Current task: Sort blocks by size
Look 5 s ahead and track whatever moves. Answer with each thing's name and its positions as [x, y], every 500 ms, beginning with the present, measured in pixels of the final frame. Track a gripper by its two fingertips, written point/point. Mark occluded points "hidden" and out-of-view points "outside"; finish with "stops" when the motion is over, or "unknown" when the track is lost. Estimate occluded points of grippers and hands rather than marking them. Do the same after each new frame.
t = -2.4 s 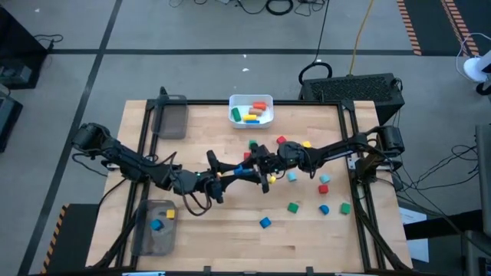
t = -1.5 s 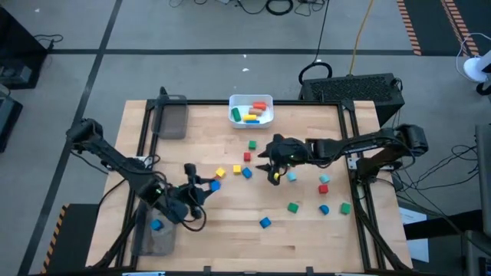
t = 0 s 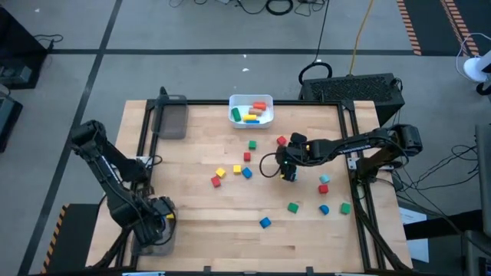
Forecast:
yellow cube: hidden hidden hidden hidden hidden hidden [285, 146] [262, 153] [248, 168] [241, 170] [240, 171]
robot's left gripper: [158, 211]/[159, 220] [160, 211]/[162, 220] [162, 209]/[163, 218] [160, 202]/[162, 211] [167, 194]/[168, 202] [172, 187]/[173, 195] [180, 178]/[182, 187] [204, 166]/[207, 175] [226, 167]/[229, 176] [239, 166]/[241, 179] [240, 163]/[243, 179]
robot's right gripper: [282, 161]/[285, 152] [280, 165]/[282, 155] [295, 152]/[297, 143] [302, 146]/[309, 138] [302, 148]/[309, 142] [301, 147]/[305, 144] [293, 148]/[297, 146] [260, 154]/[262, 150] [248, 170]/[248, 165] [242, 171]/[242, 167] [241, 170]/[240, 166]

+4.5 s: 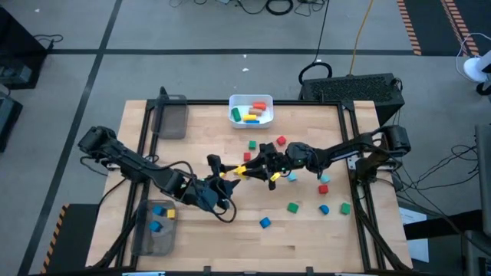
yellow cube: [241, 170] [240, 171] [239, 171] hidden hidden hidden hidden hidden hidden hidden [165, 229]
robot's left gripper: [239, 166]/[241, 179] [240, 163]/[243, 179] [241, 165]/[244, 176] [242, 168]/[243, 175] [230, 165]/[232, 173] [187, 185]/[188, 193] [162, 210]/[164, 218] [162, 214]/[164, 222] [158, 208]/[161, 220] [157, 199]/[160, 212] [176, 182]/[179, 195]
robot's right gripper: [242, 171]/[242, 167] [241, 170]/[240, 166] [241, 171]/[240, 166] [242, 175]/[241, 168] [248, 174]/[248, 167] [258, 163]/[259, 157] [260, 155]/[262, 149] [259, 162]/[260, 155] [266, 146]/[269, 140] [276, 141]/[283, 135] [277, 143]/[285, 136]

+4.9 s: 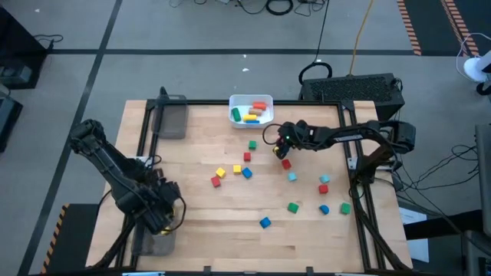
red cube: hidden hidden [269, 147] [253, 162] [245, 172] [242, 178] [242, 180] [242, 181] [230, 178] [200, 190] [173, 209]
robot's left gripper: [172, 186]/[175, 200] [183, 171]/[187, 184] [189, 166]/[194, 178] [209, 167]/[211, 180] [232, 167]/[231, 180] [242, 168]/[240, 180] [246, 175]/[242, 187] [246, 177]/[243, 185] [234, 170]/[233, 178] [198, 178]/[198, 186] [168, 208]/[170, 216]
robot's right gripper: [277, 142]/[284, 135] [279, 143]/[284, 138] [263, 151]/[266, 147] [250, 169]/[251, 165] [244, 180]/[243, 175] [242, 181]/[241, 176] [241, 182]/[240, 177] [242, 185]/[241, 180] [246, 186]/[244, 179] [248, 170]/[248, 163] [252, 163]/[254, 155]

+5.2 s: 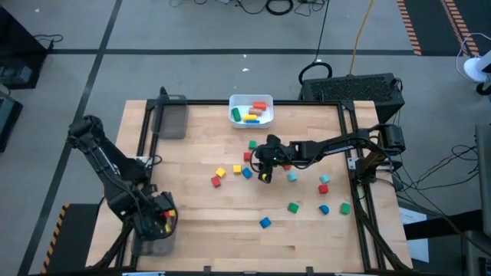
green cube: [252, 144] [252, 144] [252, 144] [252, 146] [249, 150] [244, 158] [236, 173] [228, 181] [227, 183] [226, 184] [222, 184]
red cube: [247, 156] [247, 156] [247, 156] [247, 157] [244, 160] [241, 163] [240, 165] [240, 166] hidden hidden hidden
robot's left gripper: [164, 211]/[166, 219] [159, 209]/[162, 220] [165, 203]/[168, 216] [176, 197]/[178, 211] [190, 179]/[192, 193] [202, 176]/[203, 190] [215, 175]/[215, 188] [226, 172]/[225, 184] [232, 177]/[229, 189] [231, 181]/[229, 188] [224, 179]/[224, 188]
robot's right gripper: [253, 163]/[255, 156] [254, 156]/[258, 146] [255, 148]/[259, 137] [251, 150]/[254, 140] [251, 150]/[252, 146] [240, 164]/[240, 160] [235, 178]/[235, 173] [229, 185]/[227, 180] [227, 187]/[226, 182] [229, 190]/[227, 185] [227, 187]/[225, 178]

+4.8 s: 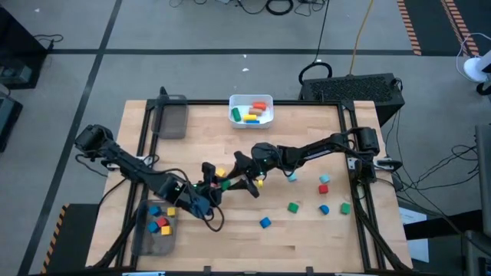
green cube: [225, 184] [216, 185] hidden hidden hidden hidden hidden [167, 218] [167, 218] [167, 218] hidden
robot's left gripper: [228, 179]/[227, 187] [218, 181]/[218, 188] [203, 187]/[204, 195] [180, 207]/[182, 215] [163, 211]/[165, 219] [163, 213]/[164, 221] [156, 209]/[161, 221] [164, 203]/[169, 216] [179, 191]/[185, 204] [186, 182]/[192, 195] [193, 178]/[197, 191]
robot's right gripper: [227, 187]/[224, 179] [227, 186]/[225, 176] [230, 178]/[231, 168] [230, 176]/[231, 166] [230, 176]/[231, 166] [234, 166]/[237, 156] [239, 167]/[243, 158] [244, 161]/[249, 152] [251, 168]/[253, 156] [256, 167]/[257, 155] [254, 167]/[255, 160]

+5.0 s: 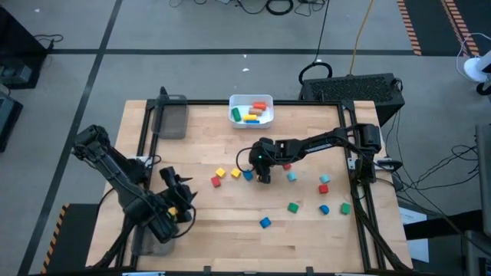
robot's left gripper: [193, 178]/[197, 191] [199, 172]/[202, 186] [207, 174]/[208, 187] [225, 176]/[223, 189] [229, 175]/[226, 189] [231, 178]/[226, 191] [232, 180]/[229, 188] [228, 178]/[225, 186] [201, 178]/[200, 186] [177, 199]/[176, 207] [162, 210]/[164, 219]
robot's right gripper: [254, 167]/[255, 160] [252, 170]/[253, 165] [236, 177]/[235, 172] [230, 185]/[228, 180] [228, 187]/[225, 182] [227, 188]/[223, 182] [227, 187]/[223, 182] [228, 188]/[223, 179] [232, 178]/[231, 167] [236, 182]/[235, 171] [241, 184]/[241, 174]

